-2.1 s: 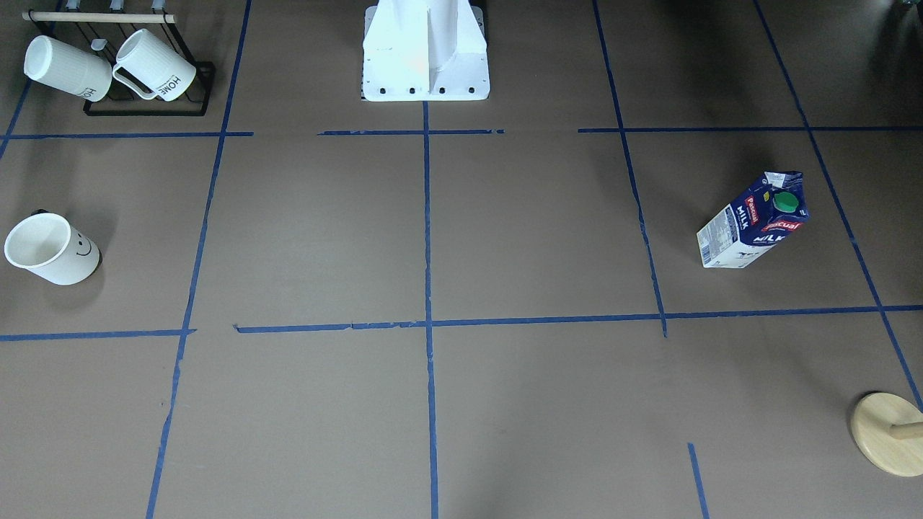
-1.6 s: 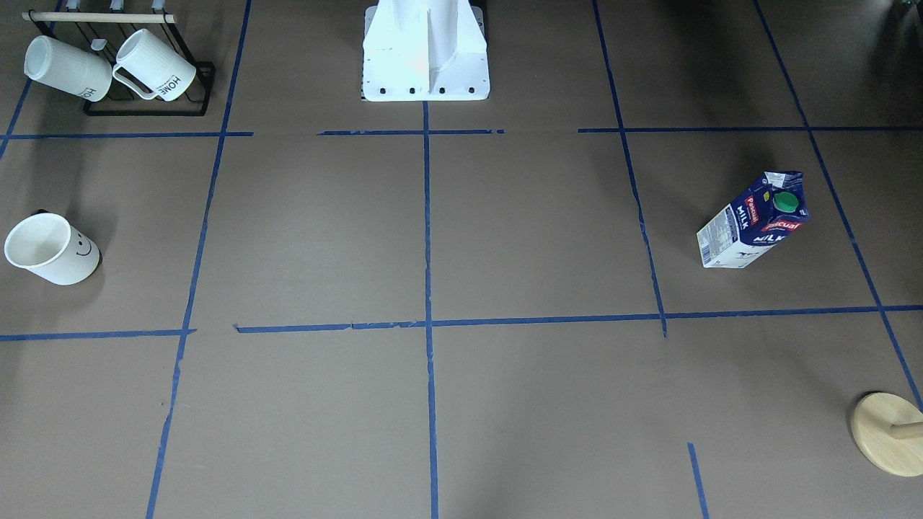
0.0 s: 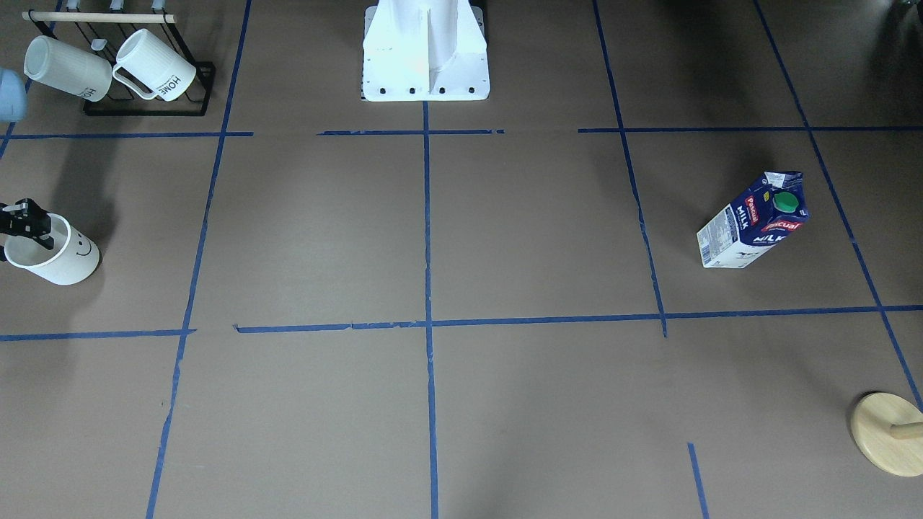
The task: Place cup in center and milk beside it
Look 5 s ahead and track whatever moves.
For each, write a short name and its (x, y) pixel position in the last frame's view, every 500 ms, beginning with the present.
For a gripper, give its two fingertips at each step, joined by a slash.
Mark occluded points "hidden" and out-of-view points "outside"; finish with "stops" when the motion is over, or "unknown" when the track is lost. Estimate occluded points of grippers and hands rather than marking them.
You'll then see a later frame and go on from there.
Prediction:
white smiley mug: (53, 248) (76, 252) (178, 264) (295, 271) (372, 271) (397, 274) stops
left gripper: (52, 245)/(37, 252) (58, 257)/(49, 264) (160, 269)/(152, 277) (277, 277)/(271, 285) (356, 279)/(350, 288) (384, 282)/(377, 290) (390, 282)/(376, 291) (371, 282)/(350, 290) outside outside outside

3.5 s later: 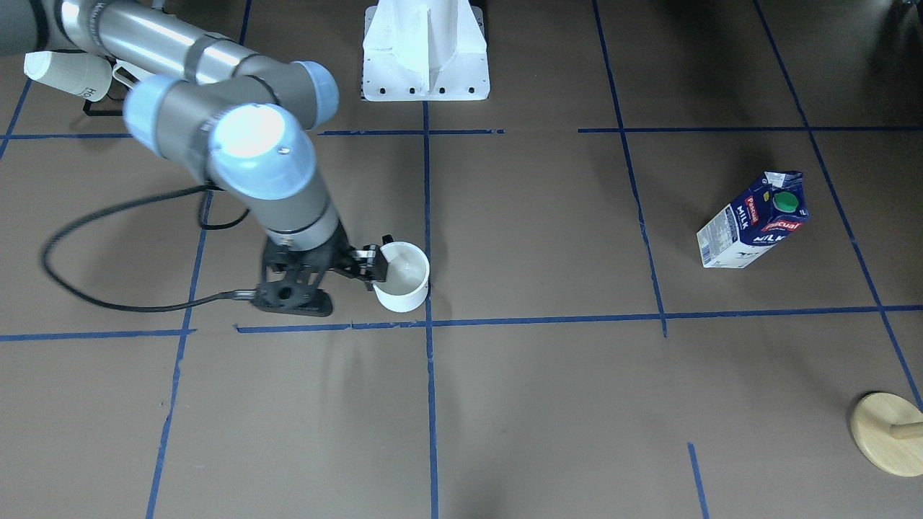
blue and white milk carton: (751, 222) (751, 222) (751, 222) (751, 222) (751, 222) (751, 222) (751, 222) (751, 225) (719, 229) (627, 238) (540, 247)
right gripper: outside outside outside outside outside (777, 189)/(836, 199) (768, 194)/(830, 202) (762, 206)/(809, 211) (723, 217)/(762, 220) (624, 226)/(664, 230) (529, 236)/(571, 240)

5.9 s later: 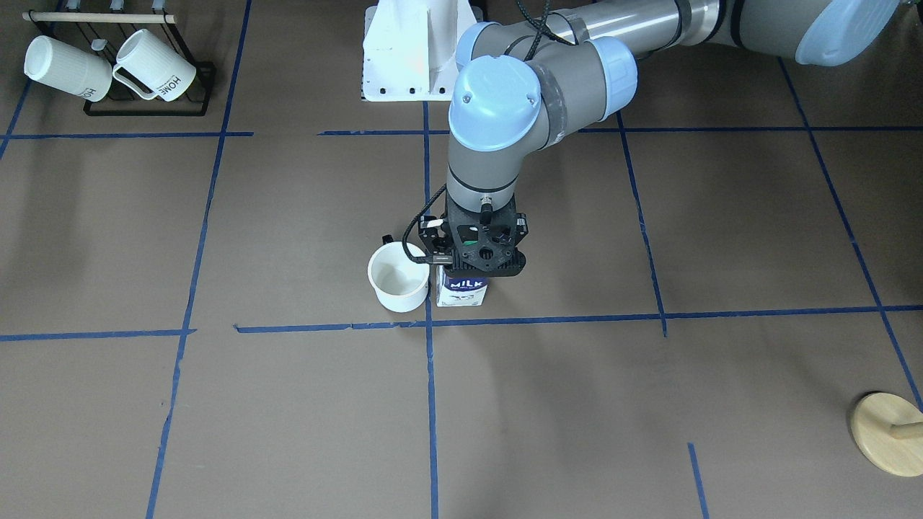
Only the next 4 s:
right gripper: (441, 248)/(486, 249) (445, 242)/(503, 243) (539, 236)/(603, 241) (626, 234)/(689, 241) outside outside outside outside outside

